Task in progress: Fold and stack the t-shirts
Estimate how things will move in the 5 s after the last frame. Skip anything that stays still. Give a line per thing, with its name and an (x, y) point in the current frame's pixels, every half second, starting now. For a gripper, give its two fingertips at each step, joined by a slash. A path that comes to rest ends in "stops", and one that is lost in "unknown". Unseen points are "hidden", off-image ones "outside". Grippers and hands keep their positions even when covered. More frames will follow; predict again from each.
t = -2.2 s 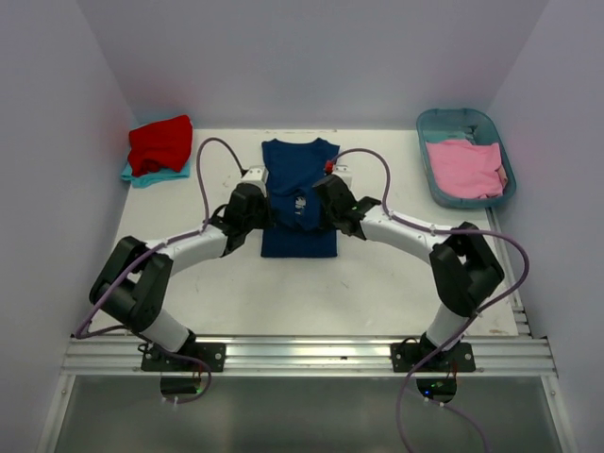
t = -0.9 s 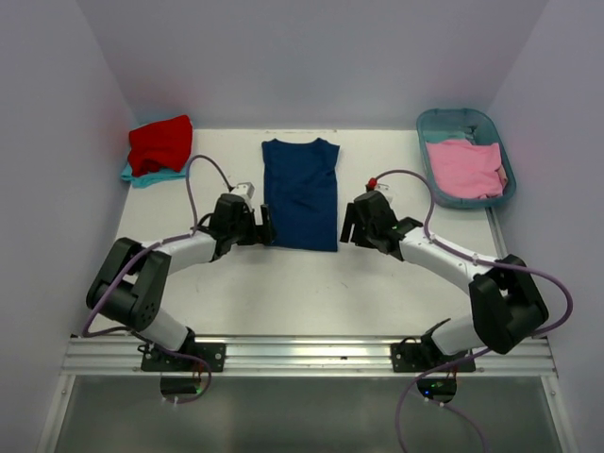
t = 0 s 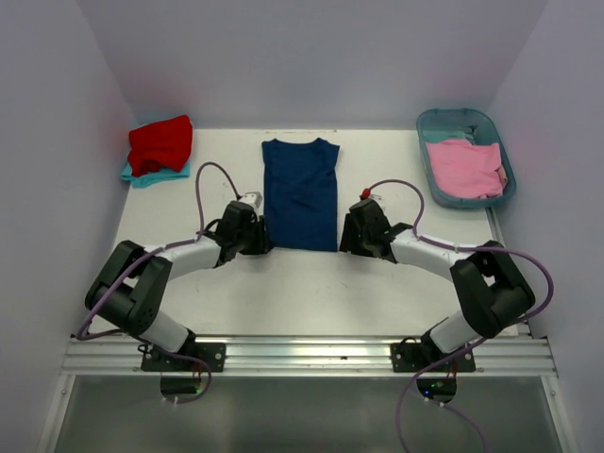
navy blue t-shirt: (300, 194) (300, 194) (300, 194) (300, 194) (300, 194) (300, 195) (299, 197) (295, 205) (291, 211) (293, 214) (303, 229)
robot's left gripper: (261, 246)/(272, 245) (253, 237)/(267, 236) (259, 246)/(272, 244) (259, 245)/(270, 243) (260, 241)/(270, 237) (262, 245)/(275, 236) (267, 239)/(269, 237) (259, 249)/(259, 249) (258, 260)/(258, 260) (259, 261)/(259, 261) (263, 268)/(263, 268)
robot's right gripper: (341, 246)/(357, 249) (342, 247)/(357, 249) (342, 248)/(357, 250) (341, 247)/(356, 250) (341, 247)/(356, 249) (341, 246)/(356, 249) (342, 246)/(356, 249) (340, 246)/(355, 248) (327, 262)/(339, 267) (322, 264)/(322, 265) (339, 282)/(339, 282)

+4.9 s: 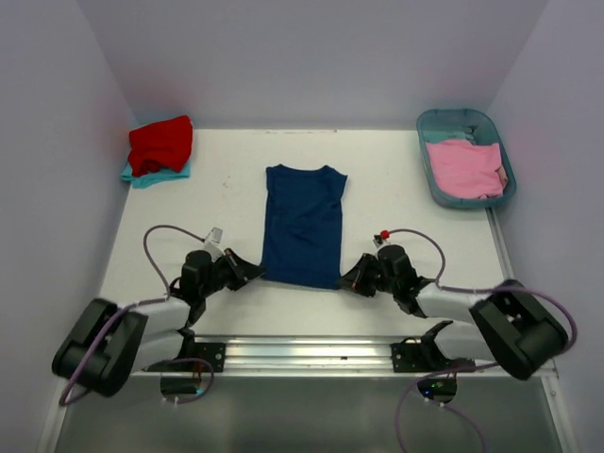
navy blue t-shirt: (303, 226) (301, 248) (299, 256) (300, 253) (298, 238) (295, 222) (293, 212) (293, 212) (296, 217) (298, 233) (299, 242)
robot's left gripper: (264, 269)/(264, 269) (259, 292)/(259, 292) (252, 284)/(252, 284) (258, 249)/(258, 249) (263, 214)/(263, 214) (245, 189)/(265, 185) (236, 166)/(266, 161) (275, 198)/(283, 197) (280, 206)/(283, 205) (284, 242)/(287, 241) (259, 259)/(282, 252)
robot's right gripper: (336, 282)/(336, 282) (352, 289)/(352, 289) (354, 272)/(354, 272) (346, 243)/(346, 243) (335, 201)/(335, 201) (308, 178)/(322, 178) (312, 167)/(335, 167) (311, 197)/(311, 197) (306, 209)/(306, 209) (308, 227)/(308, 227) (306, 230)/(306, 230)

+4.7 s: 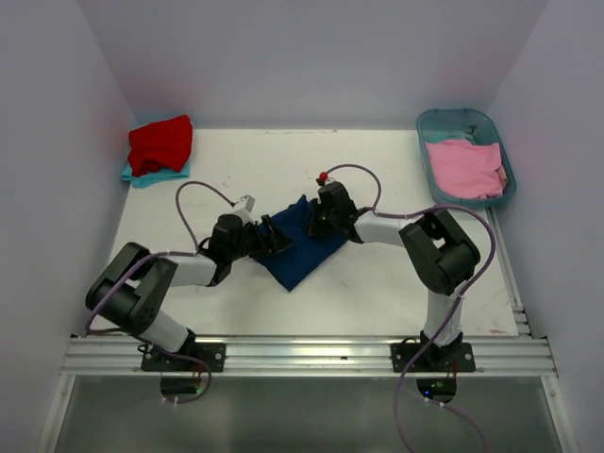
navy blue t-shirt: (299, 242) (298, 243) (299, 246) (305, 244) (289, 236) (189, 145) (157, 82) (151, 81) (158, 118) (162, 140) (159, 141)
robot's left gripper: (273, 244)/(291, 240) (253, 282)/(277, 273) (271, 263)/(292, 249) (293, 247)/(294, 247) (279, 231)/(280, 231) (186, 130)/(186, 130) (157, 57)/(158, 57) (161, 145)/(162, 144) (159, 145)/(160, 142) (144, 125)/(146, 96) (168, 159)/(168, 159)
robot's right gripper: (306, 230)/(306, 230) (309, 232)/(309, 232) (308, 236)/(308, 236) (308, 237)/(308, 237) (312, 241)/(321, 240) (342, 255)/(352, 254) (359, 273)/(369, 273) (360, 270)/(369, 270) (361, 271)/(372, 270) (359, 274)/(372, 274) (364, 276)/(372, 276)

